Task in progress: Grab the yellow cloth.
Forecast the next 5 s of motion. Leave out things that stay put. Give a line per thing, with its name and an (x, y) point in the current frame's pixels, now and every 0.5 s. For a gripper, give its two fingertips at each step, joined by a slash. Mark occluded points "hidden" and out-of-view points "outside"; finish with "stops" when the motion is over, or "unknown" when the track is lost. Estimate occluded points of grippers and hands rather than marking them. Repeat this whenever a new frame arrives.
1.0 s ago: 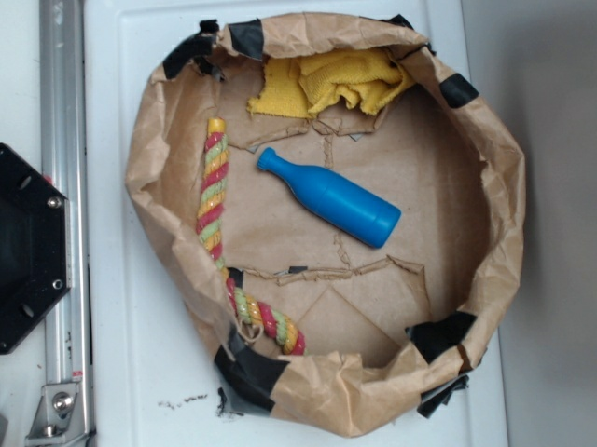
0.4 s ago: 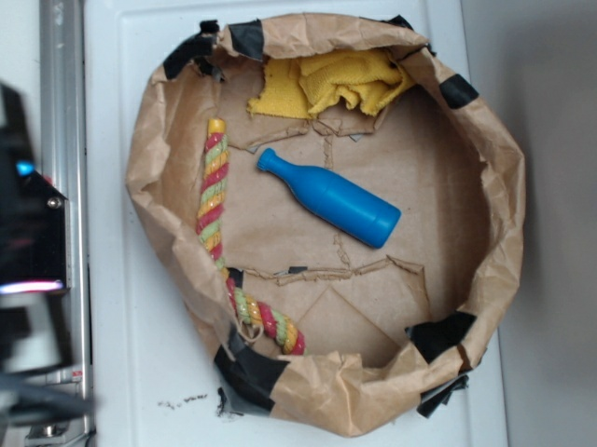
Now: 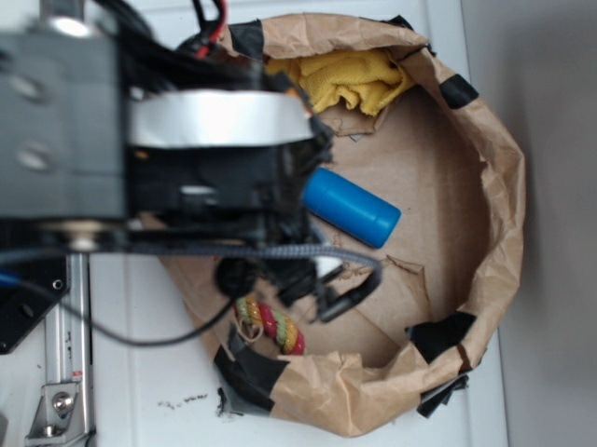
yellow cloth: (328, 83) (328, 83) (328, 83) (328, 83) (338, 68) (339, 62) (338, 62) (336, 76) (334, 81) (333, 78) (328, 63)
blue plastic bottle: (335, 198) (335, 198) (335, 198) (327, 204) (300, 219) (328, 201) (328, 201) (317, 219) (304, 182) (294, 174) (269, 171)
black robot gripper: (272, 144)/(261, 233) (325, 148)/(309, 227) (336, 149)/(319, 225) (356, 135)/(331, 202) (396, 89)/(368, 151) (399, 82)/(372, 144) (380, 82)/(350, 142) (314, 121)/(285, 182) (279, 157)/(249, 222) (309, 132)/(281, 195) (343, 67)/(315, 129)

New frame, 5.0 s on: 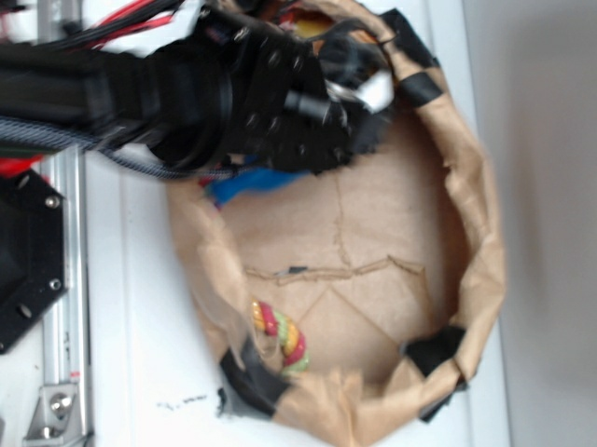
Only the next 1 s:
blue plastic bottle: (269, 171) (269, 197) (264, 194)
black robot gripper: (343, 67)/(315, 129) (332, 30)/(315, 91) (333, 31)/(316, 92)

